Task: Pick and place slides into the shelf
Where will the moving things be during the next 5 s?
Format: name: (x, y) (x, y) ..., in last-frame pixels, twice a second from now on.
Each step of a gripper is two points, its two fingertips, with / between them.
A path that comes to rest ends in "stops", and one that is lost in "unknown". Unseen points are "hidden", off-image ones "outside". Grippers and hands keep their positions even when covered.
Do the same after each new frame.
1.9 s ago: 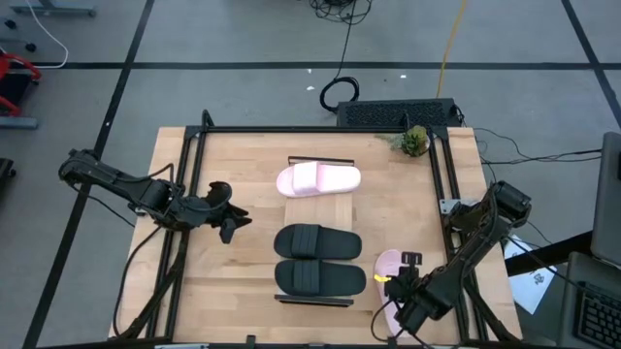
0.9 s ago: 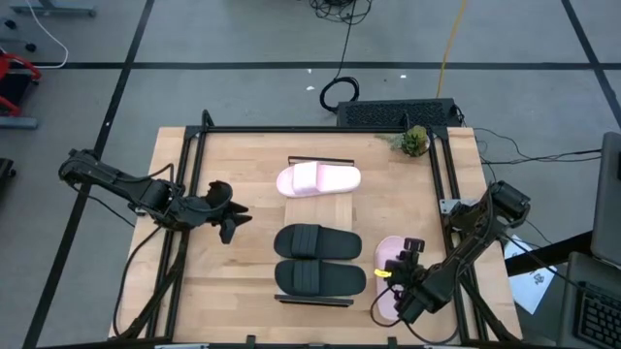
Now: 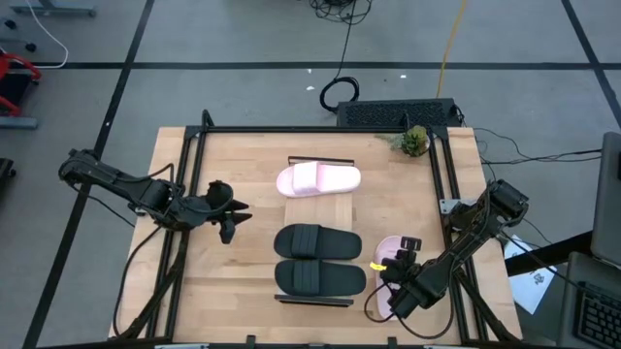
pink slide: (390, 278) (390, 278) (391, 274) (395, 269) (401, 263) (394, 247) (377, 219) (360, 198) (347, 205) (333, 211) (327, 215)
robot's right gripper: (394, 264)/(396, 256) (392, 267)/(394, 258) (394, 253)/(395, 252) (395, 250)/(396, 249) (406, 232)/(406, 232) (397, 227)/(397, 227) (366, 183)/(366, 183) (340, 190)/(340, 190) (320, 194)/(320, 194) (307, 207)/(307, 207) (303, 209)/(303, 209)

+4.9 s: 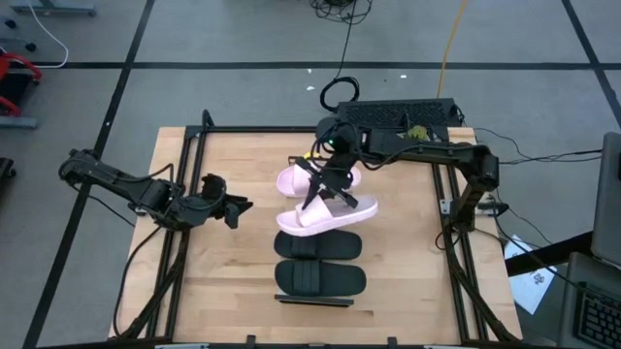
pink slide: (327, 214) (324, 216) (321, 215) (320, 215) (319, 213) (318, 206) stops
robot's right gripper: (304, 210)/(304, 210) (301, 211)/(301, 211) (297, 209)/(297, 209) (297, 209)/(297, 209) (297, 206)/(297, 206) (296, 197)/(296, 197) (298, 198)/(298, 198) (296, 195)/(296, 195) (298, 197)/(298, 197) stops

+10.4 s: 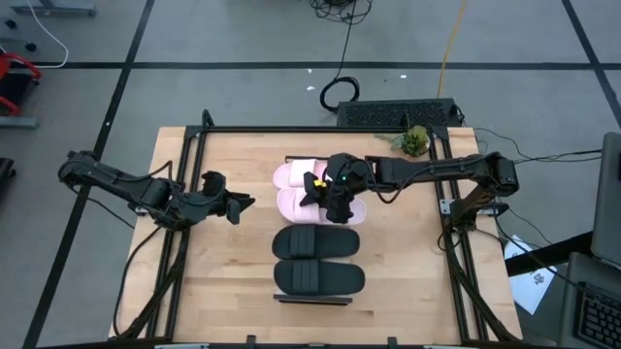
robot's left gripper: (250, 196)/(255, 200) (250, 196)/(255, 200) (250, 196)/(255, 200) (250, 195)/(255, 198) (249, 194)/(255, 197) (251, 194)/(257, 196) (251, 194)/(257, 197) (239, 181)/(244, 184) (235, 173)/(240, 176) stops
robot's right gripper: (303, 208)/(300, 206) (303, 204)/(302, 204) (306, 209)/(306, 209) (308, 207)/(308, 207) (306, 202)/(306, 202) (298, 203)/(298, 203) (300, 203)/(300, 203) (296, 204)/(296, 204) stops

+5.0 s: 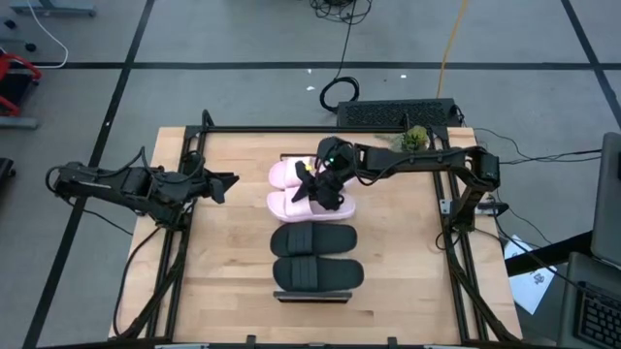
robot's right gripper: (295, 201)/(295, 201) (296, 201)/(294, 199) (299, 196)/(297, 195) (301, 197)/(299, 197) (301, 199)/(299, 199) (298, 198)/(296, 198) (302, 200)/(299, 200) (304, 199)/(301, 198) (308, 199)/(306, 198) (310, 198)/(307, 197) (314, 195)/(311, 194)

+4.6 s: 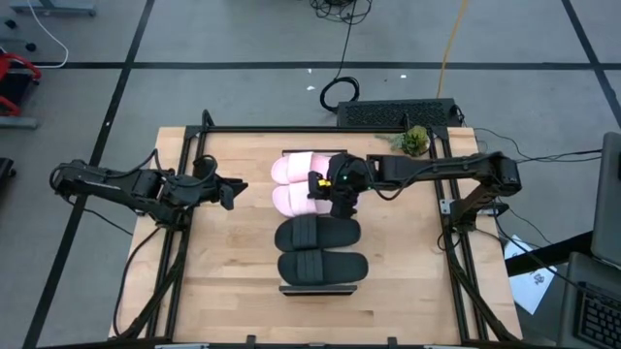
robot's left gripper: (243, 181)/(248, 184) (243, 181)/(248, 185) (243, 183)/(249, 186) (240, 180)/(242, 185) (212, 174)/(211, 182) (166, 162)/(160, 169) (183, 187)/(177, 195) (208, 199)/(203, 208) (227, 219)/(222, 228) (229, 228)/(223, 237) (236, 228)/(230, 237)
robot's right gripper: (311, 198)/(308, 197) (315, 194)/(312, 193) (322, 185)/(320, 183) (340, 150)/(340, 149) (382, 149)/(382, 149) (420, 142)/(420, 141) (406, 175)/(406, 175) (420, 174)/(420, 174) (397, 186)/(397, 186) (401, 194)/(401, 194) (401, 198)/(401, 198)

